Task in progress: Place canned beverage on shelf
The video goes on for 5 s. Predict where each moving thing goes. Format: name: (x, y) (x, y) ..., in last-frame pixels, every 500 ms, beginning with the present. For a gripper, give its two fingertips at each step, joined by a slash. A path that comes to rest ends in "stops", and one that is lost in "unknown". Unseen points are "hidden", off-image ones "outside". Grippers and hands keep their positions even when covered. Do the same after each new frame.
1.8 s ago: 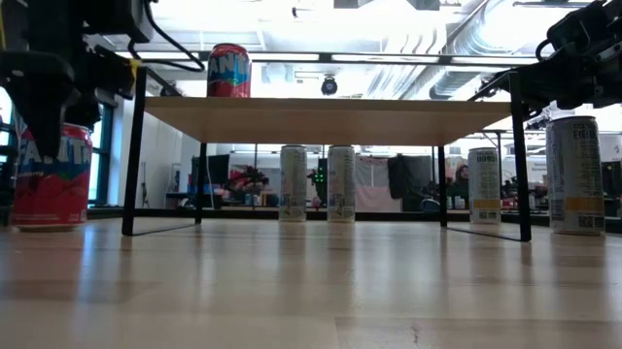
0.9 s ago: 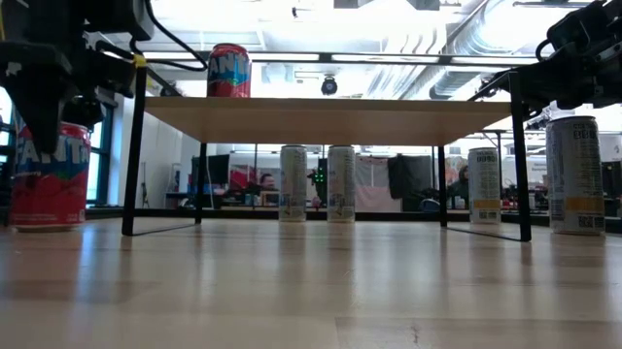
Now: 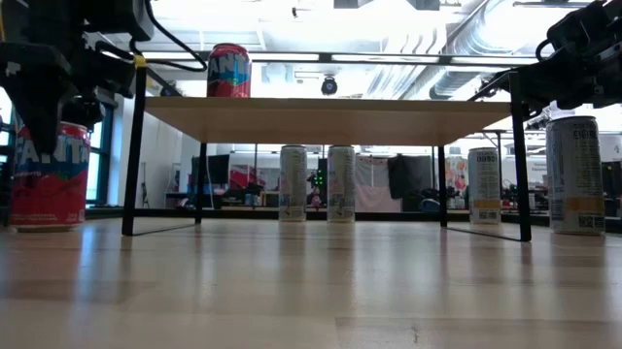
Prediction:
red Fanta can: (49, 175) (58, 125) (67, 75) (77, 24) (147, 10) (197, 5) (205, 20) (202, 42) (197, 35) (200, 39) (204, 45)
robot's left gripper: (76, 143)/(55, 132) (71, 145)/(51, 136) (61, 120)/(39, 107) (96, 2)/outside outside outside outside (207, 21)/outside (207, 16)/outside (211, 20)/outside (216, 34)/(203, 10)

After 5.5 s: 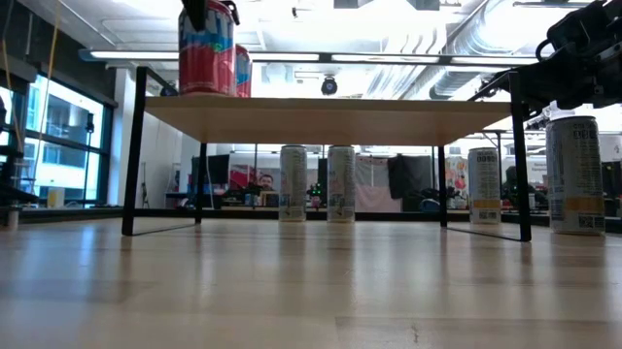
red Fanta can: (207, 50) (207, 51) (207, 52) (207, 52) (207, 52) (207, 52) (207, 52) (207, 52) (210, 55) (213, 58) (215, 60)
robot's left gripper: (217, 39)/(203, 12) (218, 40)/(205, 10) (213, 26)/outside outside outside outside outside (211, 7)/(210, 6) (226, 34)/(226, 34) (231, 42)/(231, 42) (230, 41)/(230, 41)

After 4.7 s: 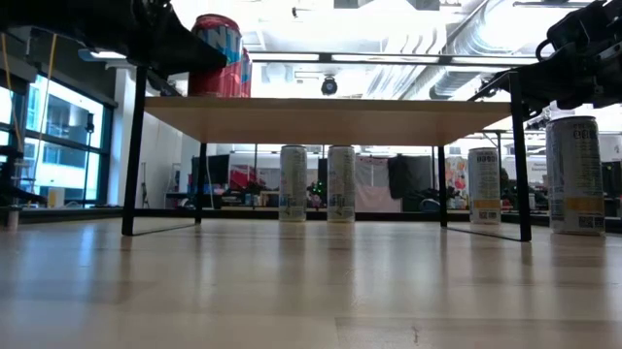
red Fanta can: (215, 59) (216, 61) (216, 61) (216, 61) (216, 61) (216, 61) (219, 62) (228, 64) stops
robot's left gripper: (231, 42)/(231, 42) (224, 32)/(224, 32) outside outside (234, 3)/(234, 3) outside (252, 4)/(252, 4) (231, 44)/(231, 44) outside outside outside

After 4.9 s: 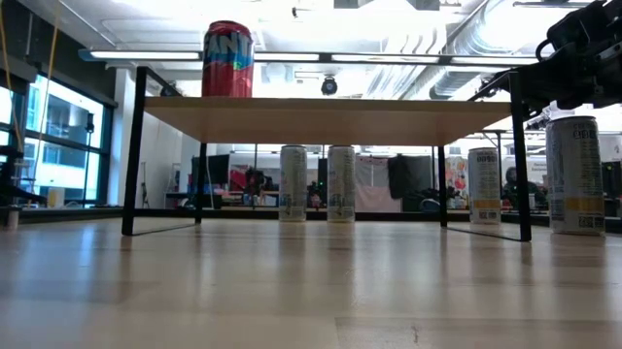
robot's left gripper: outside (286, 33)/(286, 33) (273, 39)/(273, 39) (281, 32)/(281, 32) (281, 41)/(281, 41) (281, 42)/(281, 42) (253, 5)/(253, 5) outside outside (254, 12)/(254, 12) (257, 19)/(257, 19)

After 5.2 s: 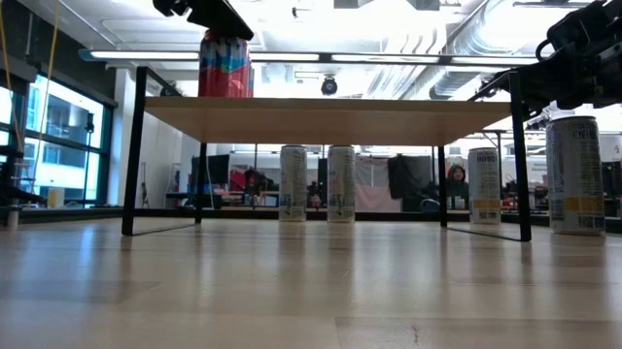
robot's left gripper: (257, 20)/(257, 20) outside outside outside outside outside outside outside outside outside outside

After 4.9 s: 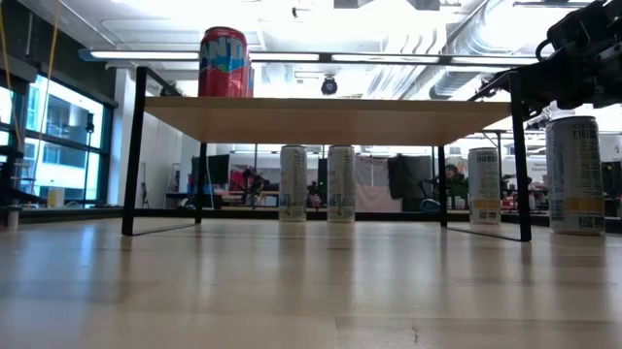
robot's left gripper: outside (251, 35)/(263, 13) (254, 78)/(274, 61) (258, 79)/(279, 62) (265, 74)/(287, 55) (265, 71)/(287, 53) (261, 64)/(283, 47) (252, 68)/(274, 53) (254, 63)/(276, 47) stops

